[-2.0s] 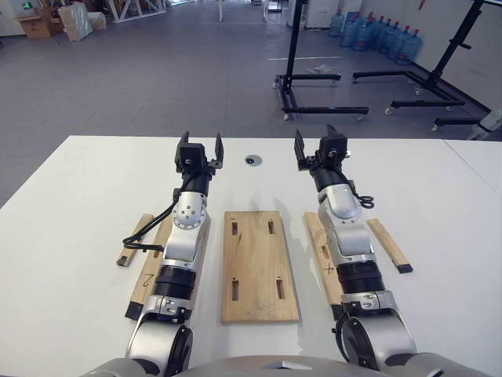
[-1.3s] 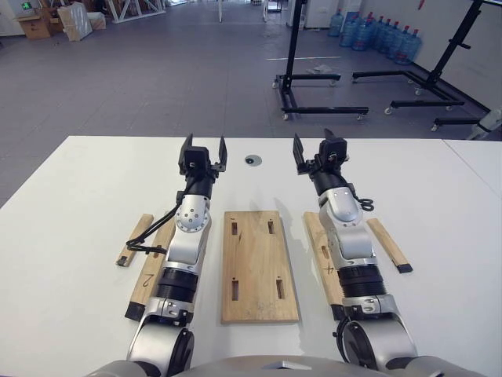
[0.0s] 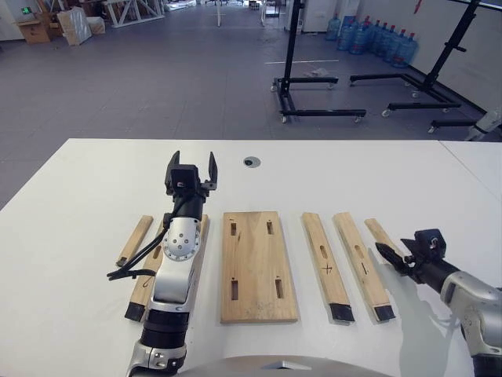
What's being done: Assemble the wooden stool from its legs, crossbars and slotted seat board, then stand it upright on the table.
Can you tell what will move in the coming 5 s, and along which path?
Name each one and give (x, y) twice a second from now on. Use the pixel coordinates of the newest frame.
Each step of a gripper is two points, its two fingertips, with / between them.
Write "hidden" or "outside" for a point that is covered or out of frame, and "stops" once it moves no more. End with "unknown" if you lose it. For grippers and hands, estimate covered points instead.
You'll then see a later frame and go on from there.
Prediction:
short wooden crossbar: (389, 245) (387, 245) (370, 223) (290, 147) (272, 159) (257, 168) (256, 167) (210, 167) (155, 211) (139, 224) (144, 234)
left gripper: (178, 151)/(212, 152) (184, 150)/(216, 152) (200, 147)/(229, 149) (238, 141)/(256, 138) (241, 144)/(256, 141) (244, 146)/(256, 144) (242, 146)/(253, 143) (204, 144)/(213, 143) (149, 190)/(158, 189) (134, 201)/(143, 201) (138, 212)/(146, 212)
right gripper: (376, 243)/(401, 239) (377, 249)/(395, 246) (366, 227)/(379, 222) (287, 155)/(299, 145) (269, 167)/(279, 157) (255, 178)/(264, 166) (256, 178)/(267, 166) (333, 143)/(361, 136) (365, 164)/(394, 165) (361, 169)/(391, 170) (359, 168)/(388, 169)

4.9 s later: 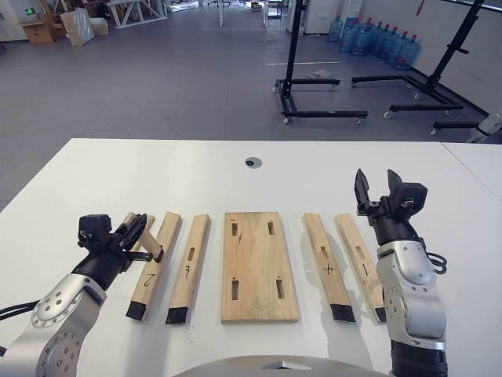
short wooden crossbar: (144, 236) (145, 224) (144, 232) (146, 232) (147, 230) (149, 227) (150, 229) (151, 242) (148, 244) stops
wooden leg marked 2: (154, 265) (154, 265) (154, 265) (153, 264) (153, 260) (153, 257) (159, 255) (179, 252) stops
left gripper: (138, 214)/(146, 214) (139, 203)/(147, 202) (136, 210)/(144, 209) (142, 213)/(149, 212) (143, 205)/(154, 206) (142, 172)/(159, 174) (144, 151)/(162, 153) (156, 209)/(172, 210) (157, 218)/(173, 223) (159, 232)/(175, 238) (161, 247)/(176, 253)
right gripper: (359, 168)/(388, 169) (356, 169)/(385, 169) (357, 168)/(386, 169) (357, 164)/(385, 164) (353, 162)/(381, 161) (350, 160)/(378, 159) (350, 157)/(378, 155) (347, 153)/(375, 151) (342, 163)/(370, 161) (337, 168)/(364, 167) (332, 172)/(359, 170)

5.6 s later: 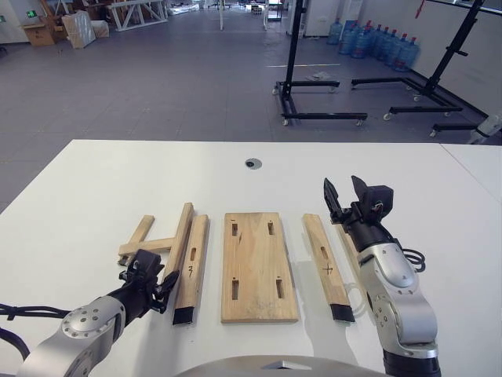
short wooden crossbar: (147, 247) (147, 226) (157, 178) (205, 110) (232, 115) (237, 117) (246, 112) (274, 114) (263, 177) (255, 189) (251, 204)
wooden leg marked 2: (177, 253) (169, 240) (181, 196) (238, 129) (262, 139) (266, 143) (279, 138) (315, 133) (304, 179) (295, 189) (292, 199)
short wooden crossbar: (136, 240) (141, 231) (141, 230) hidden hidden hidden hidden hidden (138, 230) stops
left gripper: (163, 265)/(178, 271) (149, 261)/(164, 264) (157, 220)/(173, 224) (203, 160)/(219, 168) (225, 165)/(238, 174) (229, 166)/(241, 177) (229, 164)/(240, 177) (206, 161)/(222, 175) (170, 157)/(188, 166) stops
right gripper: (325, 177)/(352, 175) (327, 174)/(354, 172) (330, 160)/(353, 157) (315, 135)/(320, 127) (287, 114)/(296, 117) (289, 108)/(296, 111) (300, 103)/(308, 104) (324, 110)/(330, 101) (298, 173)/(301, 154) (289, 185)/(289, 165) (291, 190)/(290, 170)

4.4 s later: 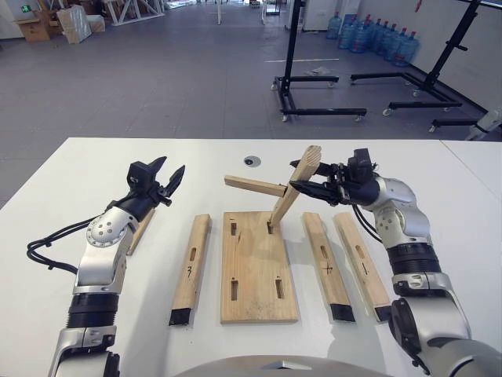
short wooden crossbar: (256, 185) (250, 204) (252, 202) (254, 201) stops
wooden leg marked 2: (296, 186) (292, 199) stops
wooden leg marked 1: (364, 266) (364, 266) (364, 266) (364, 266) (364, 266) (364, 266) (362, 266) (358, 234) (341, 168) (304, 180) (263, 213)
slotted wooden seat board: (257, 267) (253, 273) stops
left gripper: (166, 156)/(185, 165) (168, 156)/(187, 165) (168, 160)/(187, 168) (168, 164)/(187, 171) (169, 168)/(187, 174) (136, 164)/(159, 164) (141, 169)/(165, 168) (142, 166)/(175, 166) (212, 181)/(227, 198) (239, 188)/(246, 206) (250, 192)/(254, 206)
right gripper: (289, 182)/(290, 163) (286, 196)/(283, 177) (311, 163)/(316, 142) (335, 130)/(350, 108) (360, 97)/(383, 73) (348, 219)/(384, 215) (346, 263)/(375, 259) (347, 236)/(372, 235) (341, 205)/(358, 191) (310, 218)/(322, 199) (273, 243)/(280, 220)

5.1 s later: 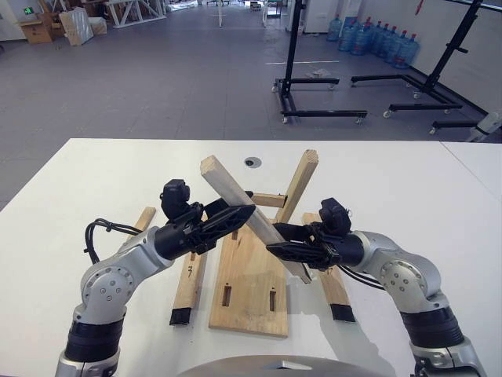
wooden leg marked 1: (255, 219) (255, 220) (235, 209) (225, 204) (216, 199) (207, 194) (209, 192) stops
left gripper: (253, 192)/(256, 207) (252, 195)/(255, 207) (231, 184)/(232, 193) (224, 181)/(225, 192) (216, 179)/(218, 190) (209, 176)/(210, 188) (212, 176)/(212, 189) (215, 175)/(214, 190) (217, 177)/(215, 192) stops
right gripper: (266, 247)/(272, 225) (265, 247)/(271, 225) (275, 249)/(267, 220) (286, 225)/(279, 194) (298, 201)/(290, 168) (309, 177)/(301, 142) (304, 181)/(295, 145) (299, 185)/(289, 149) (297, 188)/(286, 152) (287, 190)/(280, 152) (257, 177)/(264, 138)

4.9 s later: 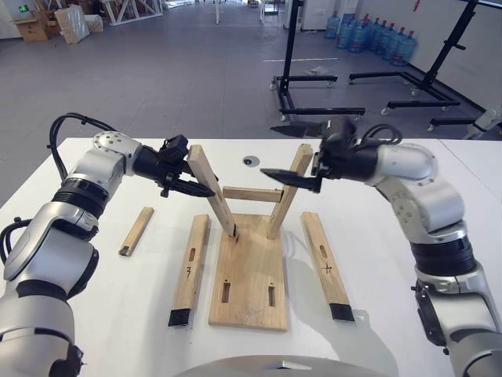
wooden leg marked 2: (289, 191) (288, 189) (287, 189) (288, 189) (292, 189) (296, 190) (300, 191) (299, 191) stops
wooden leg marked 1: (212, 190) (211, 189) (212, 189) (213, 188) (215, 188) (221, 188) (226, 188) stops
slotted wooden seat board: (250, 272) (250, 270) (250, 270) (251, 270) (253, 270) (258, 271) (264, 272) (264, 272) stops
left gripper: (218, 179)/(216, 195) (217, 177)/(214, 192) (218, 177)/(216, 191) (218, 177)/(217, 191) (221, 177)/(219, 190) (226, 176)/(225, 189) (231, 175)/(231, 187) stops
right gripper: (260, 170)/(270, 128) (241, 208)/(239, 177) (230, 201)/(229, 179) (234, 198)/(232, 183) (238, 197)/(235, 182) (242, 198)/(240, 183) (246, 200)/(245, 184) (243, 201)/(243, 185) (236, 209)/(243, 177) (298, 148)/(321, 141) (325, 124)/(356, 127)

